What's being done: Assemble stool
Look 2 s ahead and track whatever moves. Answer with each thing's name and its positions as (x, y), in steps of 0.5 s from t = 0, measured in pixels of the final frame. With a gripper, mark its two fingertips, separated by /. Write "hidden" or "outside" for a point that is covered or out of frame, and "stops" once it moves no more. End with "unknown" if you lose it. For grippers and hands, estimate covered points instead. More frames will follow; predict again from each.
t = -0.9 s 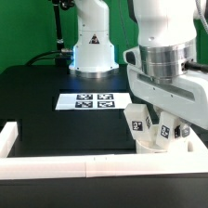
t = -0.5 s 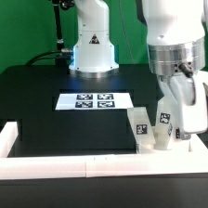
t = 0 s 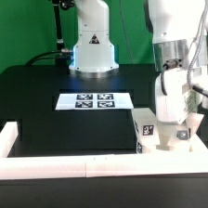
gripper: (190, 132)/(186, 137) (192, 132)/(184, 137) (193, 134)/(183, 138) (196, 133)/(180, 139) outside/(194, 101)

